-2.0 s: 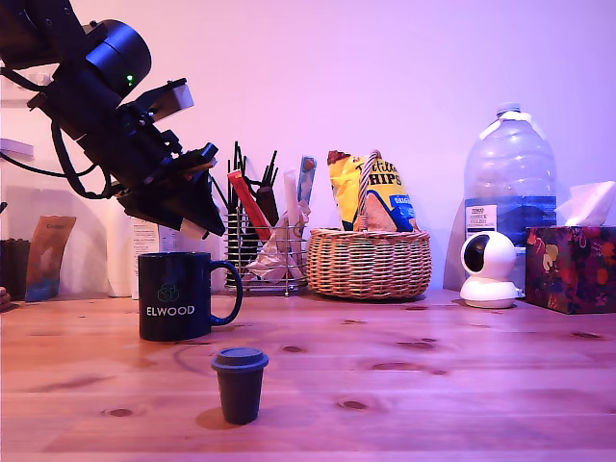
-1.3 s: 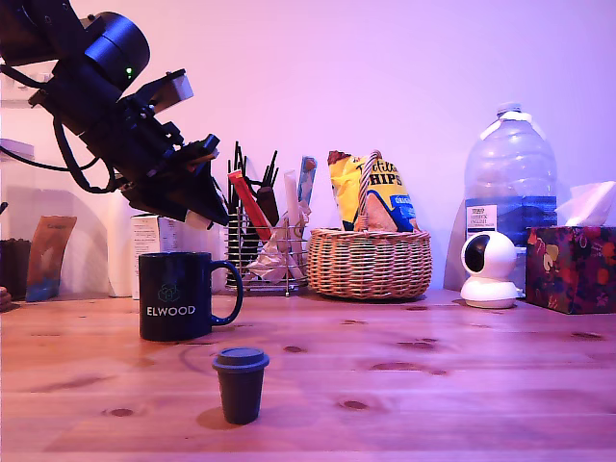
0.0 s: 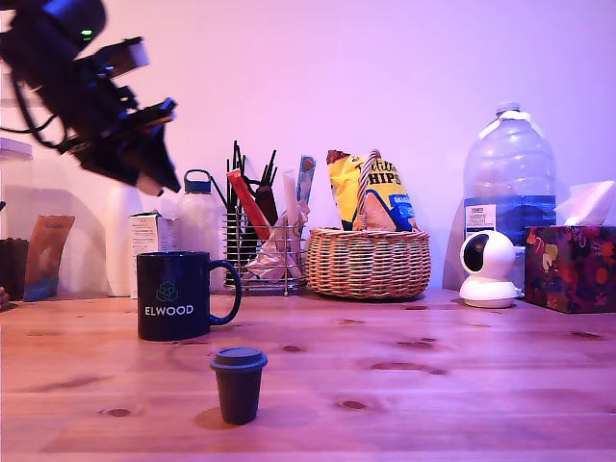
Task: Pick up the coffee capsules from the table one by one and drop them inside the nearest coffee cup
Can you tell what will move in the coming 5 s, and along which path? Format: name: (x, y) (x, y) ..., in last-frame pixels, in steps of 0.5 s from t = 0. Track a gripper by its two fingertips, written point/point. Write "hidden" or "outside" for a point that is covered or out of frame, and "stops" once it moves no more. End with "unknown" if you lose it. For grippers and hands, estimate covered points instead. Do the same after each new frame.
white coffee capsule: (152, 181) (167, 197) (159, 218) hidden hidden hidden hidden hidden hidden hidden hidden
gripper: (163, 193)/(177, 190) (176, 214)/(190, 212) (167, 232)/(182, 231) (166, 233)/(181, 232) (161, 225)/(199, 223) (157, 200)/(198, 195) (199, 170)/(211, 166) (197, 161)/(197, 160) (160, 169)/(160, 168) (141, 233)/(141, 233) (153, 272)/(153, 272)

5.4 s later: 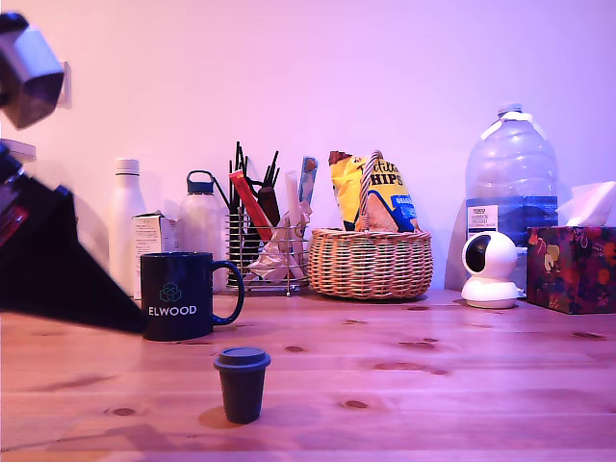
dark cup-shaped coffee capsule: (240, 385) (240, 385) (240, 385) (240, 385) (240, 385) (240, 385) (241, 379) (245, 349) (250, 319) (186, 252) (125, 199)
gripper: (142, 325)/(142, 325) (150, 305)/(163, 307) (163, 314)/(190, 322) (183, 334)/(208, 347) (193, 364)/(218, 378) (224, 378)/(249, 391) (235, 385)/(259, 398) (239, 392)/(250, 399) (246, 319)/(259, 320) (175, 237)/(190, 233) (107, 215)/(123, 211)

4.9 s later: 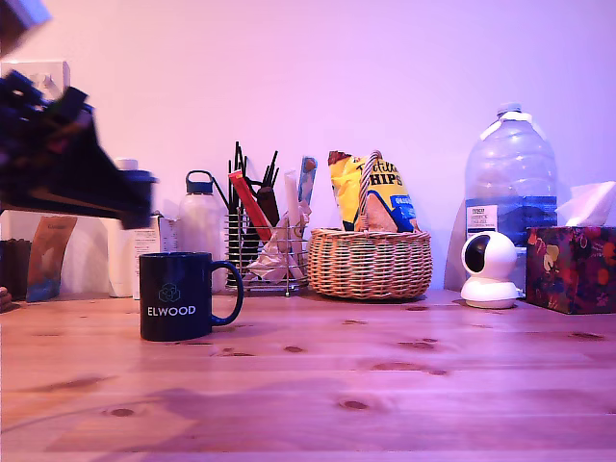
dark cup-shaped coffee capsule: (135, 199) (85, 197) (80, 164) (122, 179) (152, 197) (165, 222) (167, 233) hidden hidden hidden hidden
gripper: (119, 213)/(135, 209) (74, 211)/(91, 207) (69, 180)/(87, 175) (111, 199)/(128, 195) (143, 213)/(159, 210) (159, 227)/(174, 225) (158, 243)/(173, 240) (157, 241)/(178, 238) (154, 240)/(182, 235) (154, 131)/(154, 131) (128, 107)/(129, 107)

